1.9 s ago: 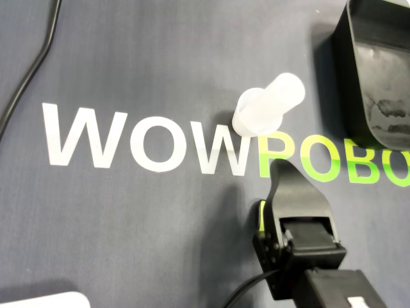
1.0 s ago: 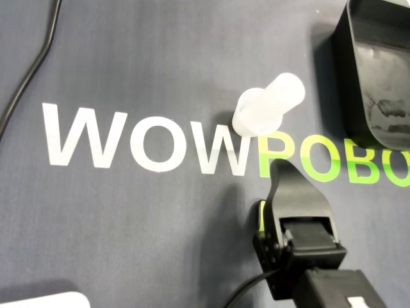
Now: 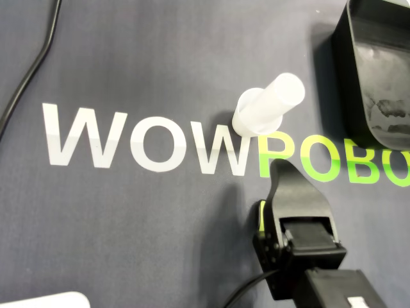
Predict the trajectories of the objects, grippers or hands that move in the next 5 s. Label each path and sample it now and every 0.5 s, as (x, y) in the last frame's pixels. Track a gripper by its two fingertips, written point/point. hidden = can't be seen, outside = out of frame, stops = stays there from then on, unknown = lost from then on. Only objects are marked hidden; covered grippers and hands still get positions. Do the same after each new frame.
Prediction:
gripper: (259, 179)/(255, 202) (259, 179)/(255, 202) (259, 179)/(255, 202) (259, 179)/(255, 202) (259, 179)/(255, 202) (259, 179)/(255, 202) (259, 179)/(255, 202) (259, 179)/(255, 202) (260, 179)/(255, 202) (263, 171)/(258, 194) (278, 139)/(272, 164)

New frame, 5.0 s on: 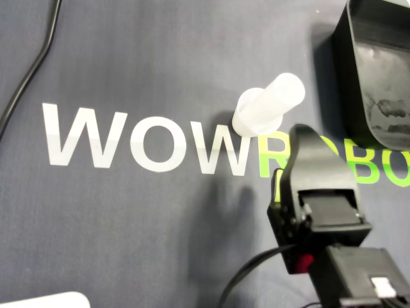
white plastic cylinder: (272, 103) (272, 103) (272, 103) (272, 103) (272, 103) (272, 103) (272, 103) (270, 104) (273, 101) (284, 87) (296, 74)
translucent plastic cup: (257, 113) (257, 113) (257, 113) (257, 113) (257, 113) (257, 113) (257, 113) (255, 114) (254, 116) (253, 119) (252, 121)
gripper: (279, 139)/(271, 164) (283, 112)/(295, 132) (278, 108)/(312, 112) (269, 92)/(302, 95) (258, 84)/(290, 86) (244, 77)/(274, 79) (247, 81)/(271, 82) (253, 82)/(267, 82) (249, 82)/(257, 83) (251, 82)/(256, 83) (264, 60)/(270, 60)

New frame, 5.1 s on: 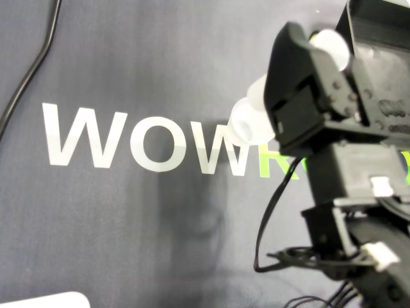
white plastic cylinder: (299, 71) hidden hidden hidden hidden hidden (408, 12) (359, 34) (296, 54) (286, 56) (286, 73)
gripper: (277, 38)/(283, 39) outside outside outside outside outside outside outside (259, 21)/(265, 21) (255, 22)/(261, 22) (261, 45)/(267, 45)

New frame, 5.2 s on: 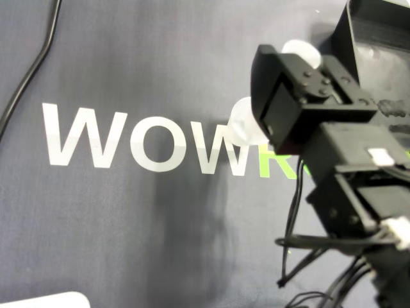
white plastic cylinder: (282, 84) (270, 103) (275, 89) (273, 75) (269, 80) (272, 87) stops
translucent plastic cup: (252, 122) (256, 128) (261, 115) (258, 102) (257, 99) stops
gripper: (259, 53)/(264, 53) (251, 73)/(256, 74) (256, 60)/(261, 60) (256, 35)/(261, 36) (243, 39)/(255, 40) (244, 31)/(271, 33) outside (337, 42)/(333, 73) (275, 154)/(274, 174) (258, 175)/(259, 193) (263, 176)/(257, 198)

